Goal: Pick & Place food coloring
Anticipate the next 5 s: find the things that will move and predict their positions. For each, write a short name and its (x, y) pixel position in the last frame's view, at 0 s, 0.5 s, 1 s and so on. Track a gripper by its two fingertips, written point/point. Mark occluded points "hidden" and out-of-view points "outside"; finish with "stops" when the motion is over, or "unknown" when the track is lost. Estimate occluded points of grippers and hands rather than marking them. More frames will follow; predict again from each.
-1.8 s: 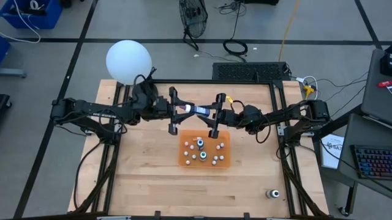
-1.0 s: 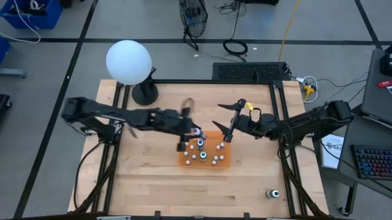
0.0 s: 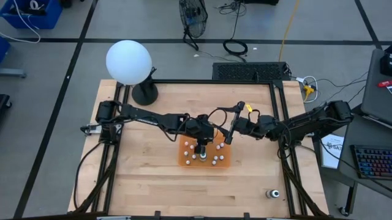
robot's left gripper: (214, 134)/(213, 140) (213, 136)/(213, 142) (213, 141)/(212, 147) (214, 139)/(213, 150) (214, 131)/(212, 146) (173, 116)/(173, 130) (154, 114)/(155, 126) stops
robot's right gripper: (212, 122)/(217, 107) (212, 121)/(218, 107) (212, 121)/(218, 107) (212, 122)/(218, 107) (214, 124)/(219, 109) (232, 131)/(241, 117) (243, 158)/(254, 141) (243, 188)/(249, 167) (214, 186)/(214, 170) (262, 187)/(275, 182) (271, 195)/(284, 192)

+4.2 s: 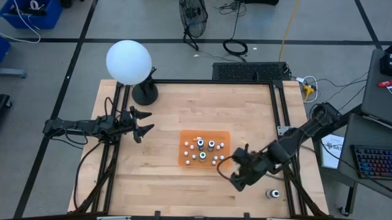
black food coloring bottle: (273, 194) hidden hidden hidden hidden (225, 172) (212, 151) (203, 137) hidden hidden hidden
robot's right gripper: (230, 181)/(237, 171) (269, 191)/(283, 187) (270, 194)/(283, 190) (270, 195)/(280, 192) (267, 191)/(272, 189) (230, 173)/(233, 168) (213, 151)/(214, 143) (205, 143)/(208, 137) (222, 145)/(224, 140) (225, 136)/(228, 131) (224, 139)/(227, 134)

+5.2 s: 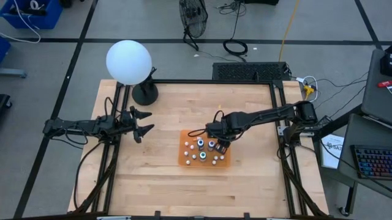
robot's right gripper: (225, 140)/(227, 136) (222, 142)/(227, 134) (227, 135)/(231, 129) (244, 128)/(248, 123) (263, 113)/(267, 106) (271, 114)/(268, 106) (253, 125)/(252, 117) (244, 137)/(243, 129) stops

